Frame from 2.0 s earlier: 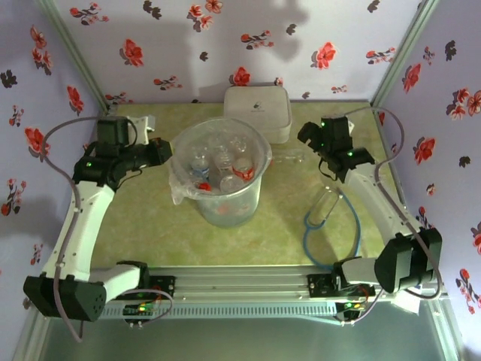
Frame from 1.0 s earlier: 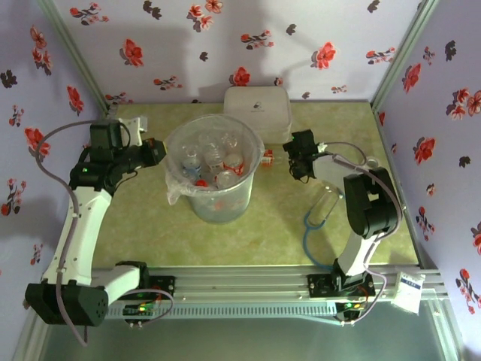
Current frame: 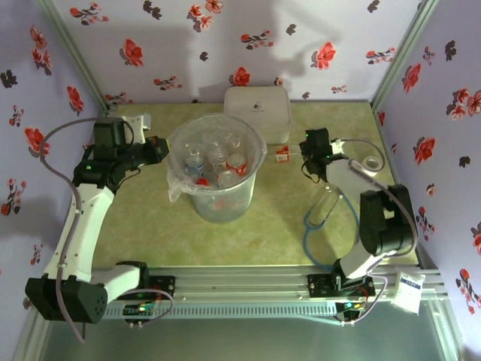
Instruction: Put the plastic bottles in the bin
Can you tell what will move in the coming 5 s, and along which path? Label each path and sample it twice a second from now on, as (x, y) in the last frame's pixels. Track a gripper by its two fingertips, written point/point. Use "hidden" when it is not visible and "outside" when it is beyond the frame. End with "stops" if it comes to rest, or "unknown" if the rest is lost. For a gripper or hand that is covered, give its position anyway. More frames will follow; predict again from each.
translucent bin with plastic liner: (217, 166) (222, 166) (233, 166) (251, 169) (255, 169) (259, 170) (259, 170) (259, 169) (269, 169) (279, 169) (279, 169)
clear bottle with red and yellow label: (292, 153) (326, 144) (347, 141) (338, 111) (296, 129) (262, 144) (261, 148) (260, 153) (271, 155) (283, 156) (283, 156)
robot's left gripper: (169, 145)/(169, 145) (175, 143)/(175, 143) (191, 138)/(191, 138) (210, 139)/(210, 139) (215, 141)/(215, 141) (216, 141)/(216, 141) (217, 141)/(217, 141) (219, 138)/(220, 138) (243, 132)/(243, 133) (235, 128)/(258, 135) (162, 131)/(185, 124)
robot's right gripper: (308, 146)/(312, 158) (346, 135)/(354, 146) (358, 129)/(369, 136) (331, 98)/(345, 99) (267, 98)/(278, 92) (251, 137)/(259, 130) (246, 147)/(253, 140) (248, 142)/(266, 128) (284, 118)/(310, 109) (293, 118)/(320, 114) (293, 119)/(319, 115)

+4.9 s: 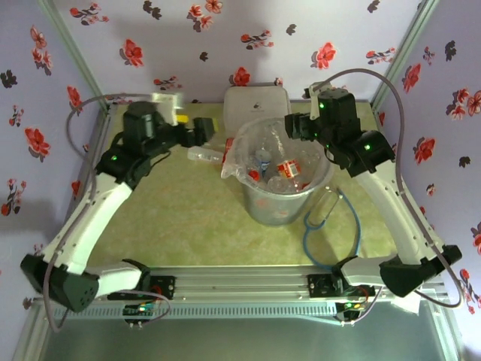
bottle with white and red label: (218, 156) (218, 156) (218, 156) (218, 158) (213, 156) (207, 148) (200, 140) (179, 110) (230, 128) (256, 141) (262, 148)
robot's left gripper: (188, 118)/(213, 120) (173, 165)/(188, 150) (190, 164)/(198, 151) (194, 161)/(199, 152) (185, 157)/(195, 141) (196, 159)/(203, 149) (185, 148)/(191, 139) (152, 103)/(161, 95) (180, 88)/(191, 85) (252, 124)/(262, 124) (252, 132)/(271, 133)
robot's right gripper: (293, 118)/(319, 114) (296, 122)/(322, 118) (303, 128)/(330, 124) (314, 134)/(340, 132) (317, 134)/(343, 133) (317, 137)/(343, 135) (319, 137)/(345, 136) (319, 137)/(345, 136) (317, 136)/(343, 135) (310, 132)/(335, 131) (298, 126)/(320, 125)

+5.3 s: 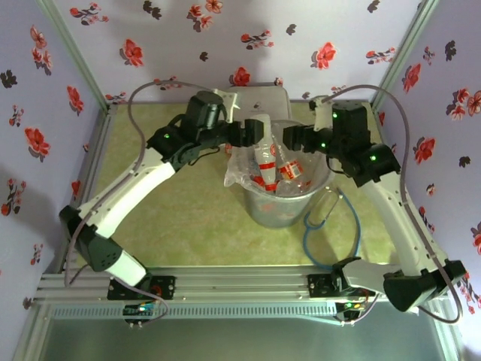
clear bottle with red and yellow label: (285, 158) (285, 158) (286, 158) (286, 160) (289, 161) (296, 164) (296, 164) (296, 163) stops
bottle with white and red label: (265, 152) (265, 150) (271, 135) (271, 154) (270, 161) (279, 161) (285, 167) (284, 171) stops
robot's left gripper: (240, 125)/(262, 127) (206, 120)/(224, 119) (213, 130)/(231, 128) (196, 135)/(214, 130) (193, 145)/(210, 136) (193, 147)/(208, 136) (193, 147)/(208, 136) (195, 151)/(209, 139) (198, 151)/(212, 138) (203, 149)/(216, 135) (208, 148)/(217, 138)
robot's right gripper: (285, 132)/(305, 129) (258, 146)/(275, 138) (266, 131)/(276, 126) (264, 151)/(273, 144) (261, 159)/(269, 151) (271, 158)/(279, 151) (279, 163)/(287, 155) (270, 173)/(279, 165) (273, 158)/(292, 143) (280, 152)/(301, 138) (291, 146)/(313, 135)

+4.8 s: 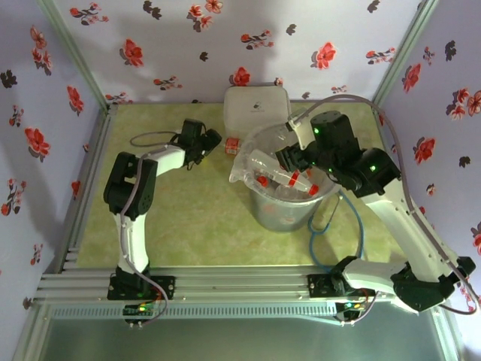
clear bottle with red label: (226, 145) (225, 145) (225, 145) (224, 145) (215, 146) (199, 146) (192, 149) (198, 148) (204, 147) (232, 113) (311, 103)
robot's left gripper: (204, 153)/(217, 139) (209, 145)/(215, 138) (195, 135)/(204, 127) (204, 148)/(219, 133) (211, 141)/(218, 134) (188, 128)/(196, 122) (195, 134)/(202, 138) (204, 129)/(210, 135) (207, 127)/(214, 132) (195, 126)/(211, 141) (213, 126)/(230, 135)
robot's right gripper: (282, 150)/(303, 137) (294, 144)/(316, 134) (291, 145)/(312, 135) (289, 144)/(310, 135) (293, 148)/(315, 139) (288, 142)/(309, 134) (233, 129)/(252, 121) (201, 123)/(220, 117) (195, 125)/(207, 122) (204, 102)/(215, 99) (311, 64)/(328, 63)

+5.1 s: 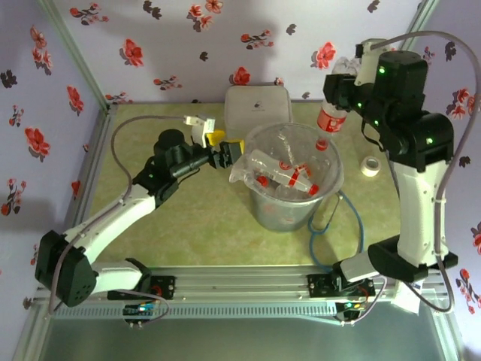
clear bottle with red and yellow label: (295, 160) (288, 162) (284, 163) (283, 163) (282, 164) (280, 164) (278, 165) (277, 166) stops
clear bottle with red label: (336, 104) (317, 137) (307, 155) (307, 156) (306, 157) (303, 158) (294, 159) (293, 159) (297, 159) (291, 158) (289, 158)
robot's left gripper: (225, 133)/(243, 141) (234, 141)/(251, 149) (236, 140)/(253, 147) (237, 139)/(254, 146) stops
robot's right gripper: (330, 79)/(348, 79) (303, 124)/(317, 123) (289, 137)/(302, 134) (276, 143)/(295, 137) (287, 128)/(310, 121) (288, 133)/(305, 128) (274, 135)/(289, 130) (265, 141)/(285, 135) (283, 135)/(301, 129) (278, 141)/(290, 137) (271, 143)/(283, 138)

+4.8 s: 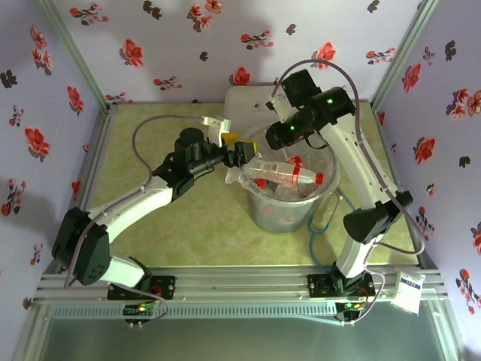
translucent bin with plastic liner: (284, 177) (285, 177) (284, 176) (284, 176) (285, 176) (281, 176) (265, 176) (252, 176) stops
clear bottle with red and yellow label: (275, 168) (276, 168) (274, 167) (276, 167) (277, 167) (272, 167) (256, 169) (244, 170) stops
bottle with white and red label: (283, 173) (283, 176) (281, 174) (283, 173) (284, 173) (280, 173) (265, 174) (254, 175) stops
clear bottle with red label: (289, 158) (289, 157) (287, 157) (293, 157) (297, 156) (291, 156) (272, 154) (257, 152) stops
robot's left gripper: (239, 137)/(256, 143) (239, 135)/(256, 141) (231, 127)/(249, 134) (224, 126)/(244, 132) (220, 125)/(240, 132) (216, 129)/(237, 136) (189, 132)/(211, 133) (148, 137)/(175, 133) (115, 182)/(142, 173) (120, 175)/(147, 169) (127, 171)/(153, 167)
robot's right gripper: (271, 143)/(283, 138) (271, 143)/(284, 137) (268, 144)/(279, 140) (267, 141)/(284, 135) (310, 124)/(335, 123) (314, 142)/(334, 148) (294, 139)/(309, 145) (268, 124)/(286, 127) (323, 148)/(350, 155) (328, 164)/(353, 171) (329, 167)/(354, 174)

